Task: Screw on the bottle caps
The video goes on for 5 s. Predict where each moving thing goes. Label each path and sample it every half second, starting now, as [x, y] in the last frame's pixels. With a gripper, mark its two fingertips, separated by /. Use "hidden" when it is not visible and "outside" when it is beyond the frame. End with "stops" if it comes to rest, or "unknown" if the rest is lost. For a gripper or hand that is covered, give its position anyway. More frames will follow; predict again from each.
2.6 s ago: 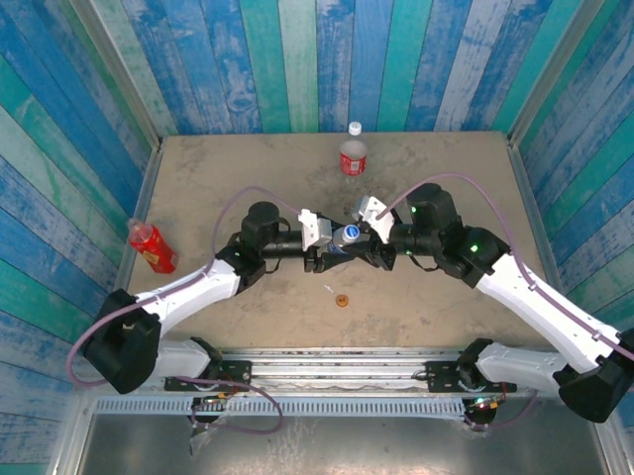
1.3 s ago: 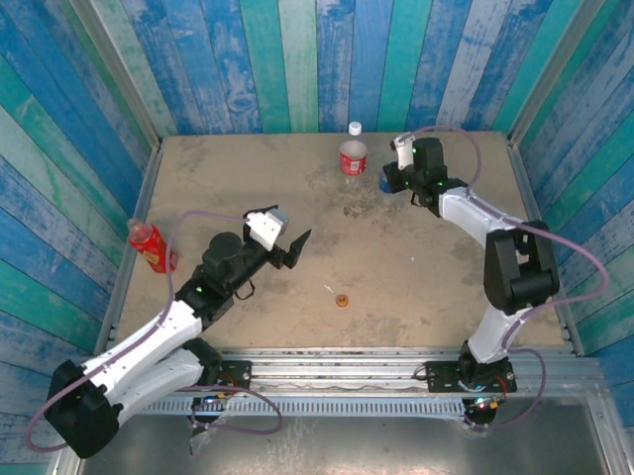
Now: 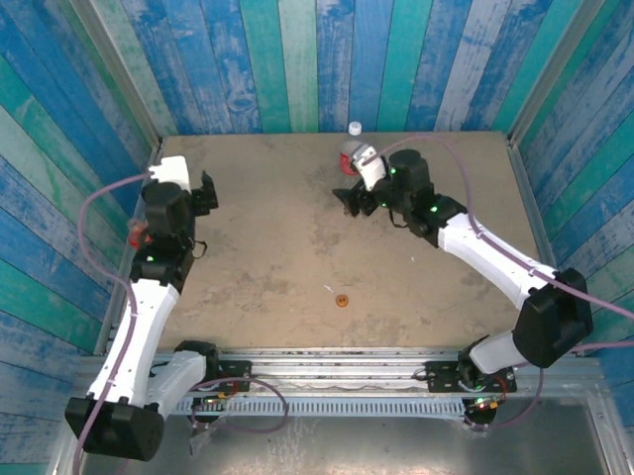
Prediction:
red bottle with yellow logo: [153, 247] [153, 247] [153, 247] [153, 247] [153, 248] [157, 249] [163, 249] [186, 247] [228, 242] [273, 235] [304, 247]
robot's left gripper: [162, 179]/[204, 174] [118, 201]/[155, 185] [116, 222]/[150, 204] [123, 232]/[157, 214] [128, 226]/[150, 215] [134, 222]/[147, 215] [136, 219]/[146, 214] [157, 212]/[168, 208] [209, 199]/[218, 198] [266, 189]/[275, 190] [313, 208]/[320, 214]
robot's right gripper: [336, 190]/[360, 167] [316, 215]/[335, 188] [317, 221]/[335, 194] [316, 223]/[332, 196] [316, 223]/[332, 196] [314, 222]/[331, 195] [313, 224]/[330, 198] [314, 224]/[331, 197] [316, 221]/[334, 195] [324, 220]/[344, 194] [334, 221]/[356, 196]

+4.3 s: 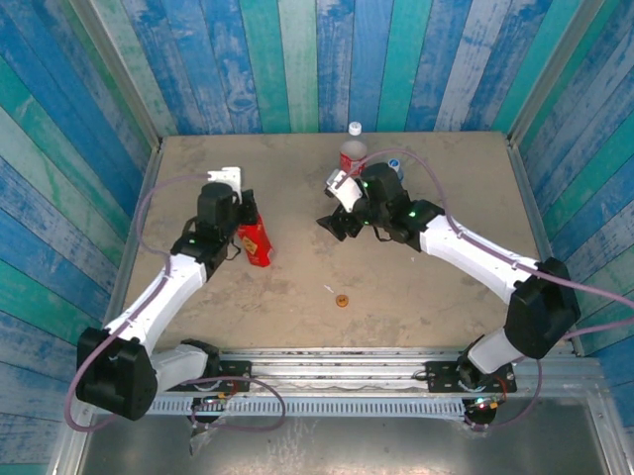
red bottle with yellow logo: [253, 236] [293, 241] [305, 248] [306, 248] [306, 248] [307, 249] [310, 249] [318, 250] [322, 250] stops
robot's left gripper: [242, 192]/[251, 192] [304, 202]/[312, 207] [317, 210]/[325, 218] [309, 207]/[334, 231] [292, 217]/[317, 241] [294, 225]/[318, 250] [302, 232]/[315, 247] [312, 230]/[322, 246] [321, 233]/[329, 253] [321, 228]/[333, 257] [324, 229]/[333, 252]
robot's right gripper: [319, 221]/[337, 195] [332, 220]/[353, 195] [335, 223]/[356, 198] [335, 223]/[357, 199] [334, 224]/[356, 199] [333, 224]/[354, 200] [333, 222]/[355, 199] [345, 235]/[369, 216] [348, 267]/[371, 246] [346, 267]/[369, 246] [345, 272]/[368, 251]

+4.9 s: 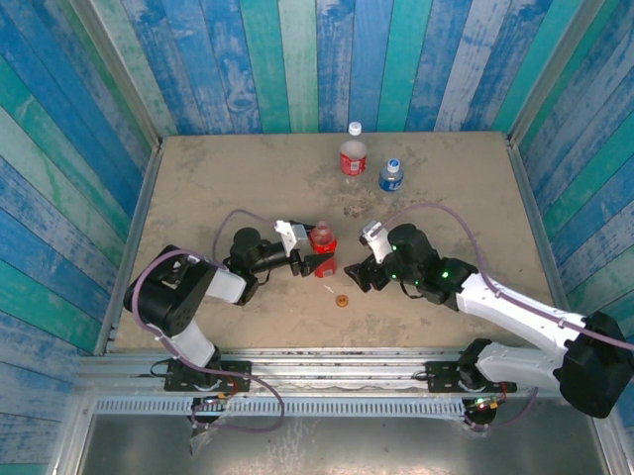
orange bottle cap: [342, 300] [342, 300] [342, 300] hidden hidden [343, 272] [336, 238] [327, 218] [324, 224] stops
robot's right gripper: [346, 269]/[369, 249] [346, 274]/[368, 253] [342, 294]/[357, 276] [339, 306]/[349, 291] [339, 303]/[345, 295] [342, 288]/[348, 280] [331, 241]/[338, 233] [321, 224]/[329, 217] [320, 230]/[328, 222] stops

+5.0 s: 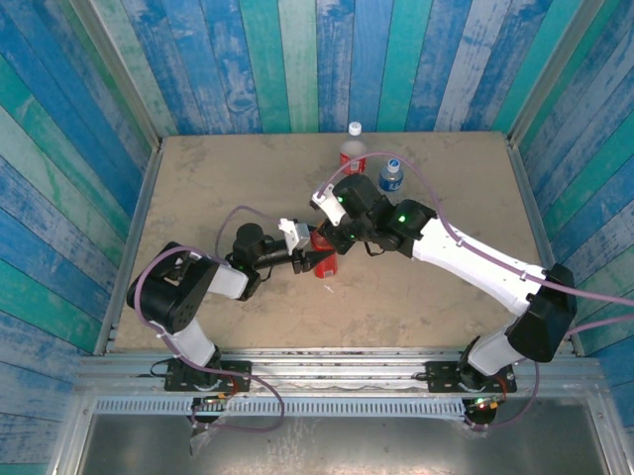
orange bottle cap: [323, 227] [324, 227] [324, 227] [325, 226] [326, 226] [326, 226] [326, 226] [326, 225] [324, 226] [328, 234] [333, 243]
robot's right gripper: [319, 233]/[327, 224] [320, 241]/[335, 225] [327, 220]/[337, 212] [327, 223]/[330, 221] [328, 245]/[330, 244] [325, 220]/[331, 216] [327, 244]/[329, 242] [331, 220]/[337, 216] [328, 229]/[330, 228] [338, 252]/[345, 237] [348, 254]/[345, 231]

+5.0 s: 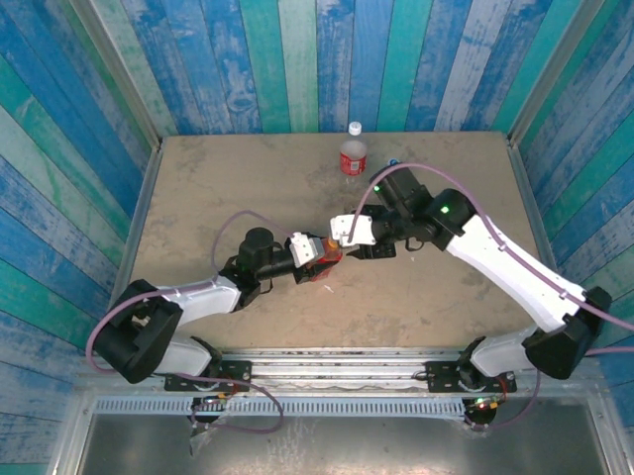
robot's left gripper: [330, 241]/[337, 262] [330, 241]/[337, 262] [330, 241]/[337, 262] [325, 240]/[333, 260] [325, 238]/[333, 258] [324, 238]/[333, 259] [325, 239]/[333, 259] [322, 239]/[331, 258] [332, 245]/[336, 267] [335, 252]/[335, 276] [332, 242]/[335, 265]
robot's right gripper: [348, 254]/[344, 231] [336, 254]/[331, 237] [334, 249]/[332, 238] [325, 245]/[332, 238] [339, 249]/[346, 228] [330, 247]/[330, 231] [327, 247]/[329, 236] [321, 242]/[333, 233] [337, 260]/[341, 237] [322, 264]/[321, 244] [320, 251]/[321, 239]

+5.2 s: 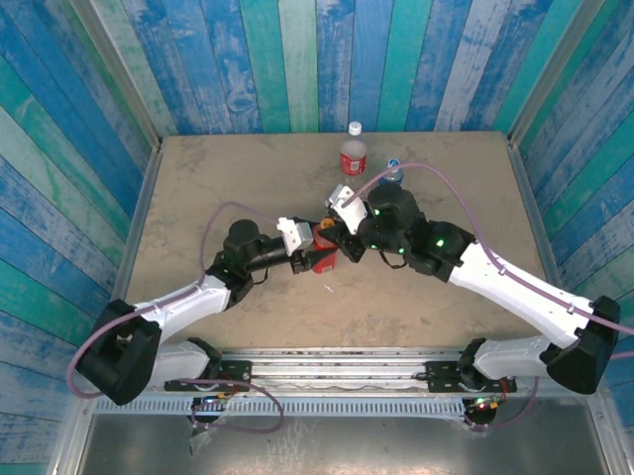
red bottle with yellow logo: [324, 246] [319, 230] [323, 251] [322, 257] [322, 256] [319, 237] [311, 217] [319, 241] [322, 256] [320, 237] [316, 216]
orange bottle cap: [327, 224] [325, 209] [326, 233] [325, 238] [325, 238] [323, 218] [321, 197] [328, 221] [329, 235] [327, 216] [328, 198]
robot's left gripper: [328, 226]/[336, 248] [322, 210]/[332, 230] [331, 234]/[332, 256] [332, 243]/[330, 266] [331, 243]/[329, 267] [323, 219]/[330, 241] [313, 197]/[327, 214] [329, 229]/[333, 250] [332, 239]/[331, 262] [329, 224]/[332, 246] [320, 198]/[333, 214]
robot's right gripper: [321, 232]/[328, 222] [323, 217]/[336, 207] [332, 246]/[339, 219] [317, 250]/[318, 234] [318, 249]/[319, 234] [319, 224]/[323, 213] [317, 194]/[327, 189] [333, 226]/[343, 201] [322, 245]/[323, 228] [319, 229]/[322, 219] [320, 197]/[330, 192]

